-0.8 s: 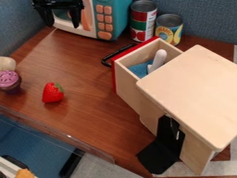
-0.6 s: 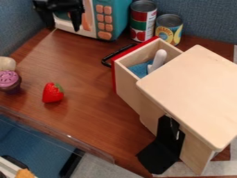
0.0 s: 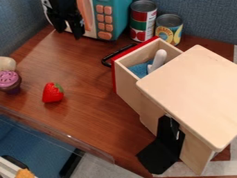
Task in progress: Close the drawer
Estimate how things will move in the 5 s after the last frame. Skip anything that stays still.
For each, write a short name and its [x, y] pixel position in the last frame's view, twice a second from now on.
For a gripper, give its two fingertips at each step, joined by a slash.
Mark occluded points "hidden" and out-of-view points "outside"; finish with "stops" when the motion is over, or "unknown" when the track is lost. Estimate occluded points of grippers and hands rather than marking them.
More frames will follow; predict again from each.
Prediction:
wooden drawer with red front: [152, 76] [152, 76] [152, 76] [152, 76] [152, 76] [160, 83] [167, 89] [175, 95] [182, 101] [185, 103] [185, 103]
black robot gripper: [60, 32]/[78, 39] [70, 34]/[75, 45] [80, 40]/[79, 50] [91, 45]/[82, 55] [102, 50]/[86, 60] [110, 58]/[93, 69] [117, 66]/[101, 78] [125, 74]/[108, 87] [127, 81]/[110, 94] [126, 87]/[108, 100] [118, 66]/[106, 78]

